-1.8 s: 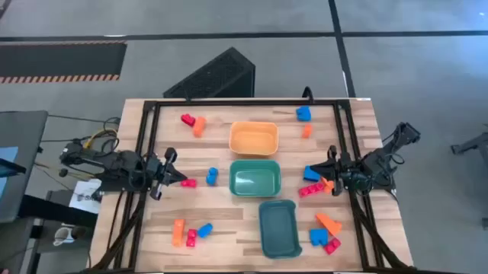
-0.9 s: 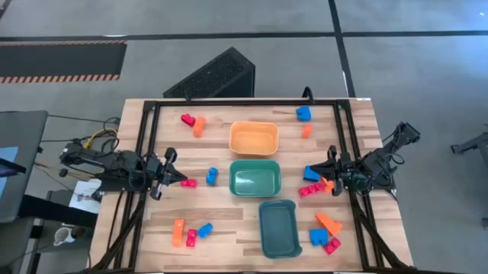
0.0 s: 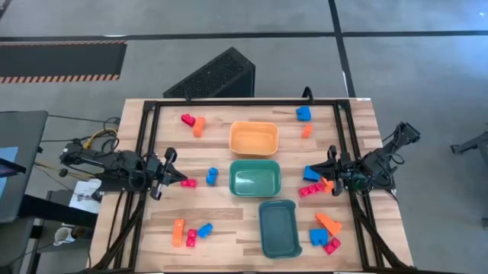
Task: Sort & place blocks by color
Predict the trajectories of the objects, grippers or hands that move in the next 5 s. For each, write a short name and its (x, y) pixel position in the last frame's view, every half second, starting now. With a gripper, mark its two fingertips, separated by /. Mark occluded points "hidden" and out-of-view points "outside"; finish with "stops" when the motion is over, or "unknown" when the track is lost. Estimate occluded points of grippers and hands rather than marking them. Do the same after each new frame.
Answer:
robot's right gripper: (310, 167)/(310, 166) (310, 167)/(310, 166) (310, 167)/(310, 166) (310, 167)/(310, 166) (313, 162)/(313, 160) (321, 144)/(321, 143) (318, 139)/(320, 135) (312, 154)/(317, 142) (312, 167)/(317, 156) (306, 175)/(310, 164) (308, 174)/(312, 162)

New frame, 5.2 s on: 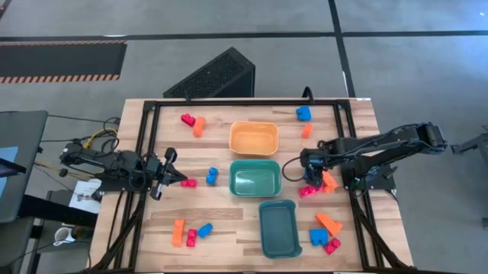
blue block: (312, 174) hidden (312, 174) (311, 173) (310, 173) (309, 170) (306, 167) (298, 168) (291, 189) (291, 220) (284, 217)
robot's right gripper: (309, 174)/(313, 162) (309, 176)/(312, 165) (308, 174)/(311, 162) (310, 177)/(314, 166) (308, 174)/(313, 164) (307, 169)/(309, 165) (310, 165)/(310, 165) (297, 166)/(297, 166) (294, 197)/(294, 197) (292, 220)/(292, 218) (285, 218)/(285, 214)

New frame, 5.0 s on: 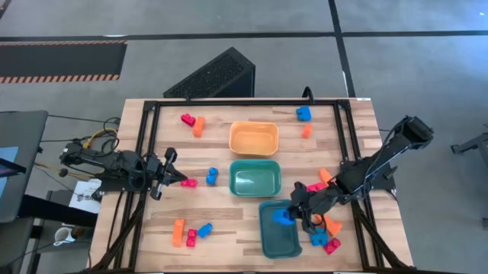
blue block: (284, 217) (272, 225) (273, 229) (274, 234) stops
robot's left gripper: (187, 179)/(187, 179) (187, 179)/(187, 179) (187, 179)/(187, 179) (187, 179)/(187, 179) (185, 176)/(185, 176) (177, 168)/(177, 168) (182, 147)/(182, 147) (190, 146)/(190, 146) (204, 144)/(208, 151) (207, 157)/(216, 168) (209, 169)/(218, 179)
robot's right gripper: (285, 218)/(285, 214) (282, 225)/(280, 212) (278, 227)/(274, 213) (273, 215)/(270, 204) (280, 207)/(277, 196) (280, 205)/(277, 195) (276, 197)/(274, 188) (269, 176)/(268, 167) (270, 181)/(269, 172) stops

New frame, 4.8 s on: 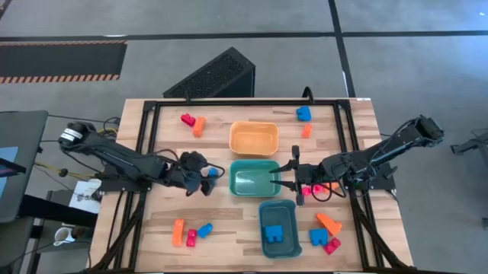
blue block: (212, 177) (212, 177) (212, 177) (212, 176) (212, 172) (213, 156) (220, 154) (228, 152) (232, 155) (241, 156) (248, 163)
robot's left gripper: (209, 165)/(218, 175) (208, 172)/(218, 181) (204, 170)/(215, 178) (206, 174)/(216, 182) (209, 173)/(212, 176) (214, 152)/(218, 156) (230, 145)/(233, 150) (232, 150)/(233, 155) (234, 152)/(236, 157) (246, 157)/(247, 161) (250, 156)/(251, 161)

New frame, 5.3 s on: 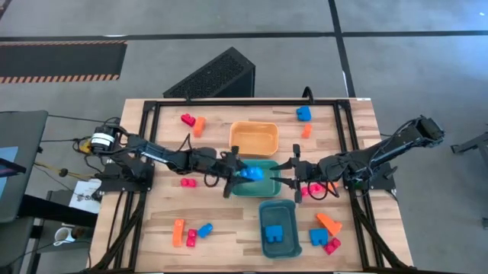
blue block: (252, 174) (265, 204) (273, 212) (280, 221) stops
robot's left gripper: (255, 174)/(255, 180) (269, 201)/(267, 207) (281, 215)/(278, 220) (283, 215)/(278, 224) (277, 194)/(273, 208) (257, 172)/(256, 183) (222, 151)/(223, 161) stops
robot's right gripper: (270, 177)/(270, 168) (282, 169)/(283, 160) (288, 171)/(289, 162) (288, 169)/(290, 160) (288, 169)/(290, 160) (289, 171)/(290, 162) (287, 166)/(289, 157) (284, 167)/(286, 158) (292, 167)/(294, 158) (302, 181)/(303, 164) (309, 193)/(309, 176)

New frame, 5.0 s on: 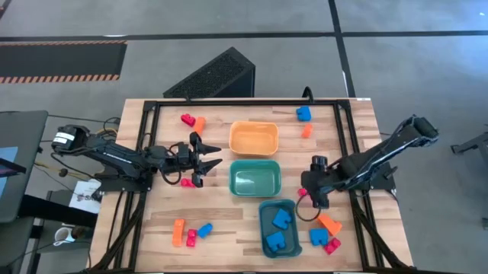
long pink block: (311, 190) (311, 190) (311, 190) (311, 190) (312, 191) (312, 192) (307, 184) (302, 176) (289, 169) (269, 172) (262, 176)
robot's right gripper: (309, 193)/(309, 176) (312, 189)/(314, 173) (310, 199)/(311, 182) (310, 202)/(310, 186) (310, 203)/(310, 190) (311, 199)/(311, 192) (311, 192)/(312, 186) (299, 183)/(300, 176) (280, 173)/(281, 165) (261, 180)/(261, 172) (257, 181)/(257, 173)

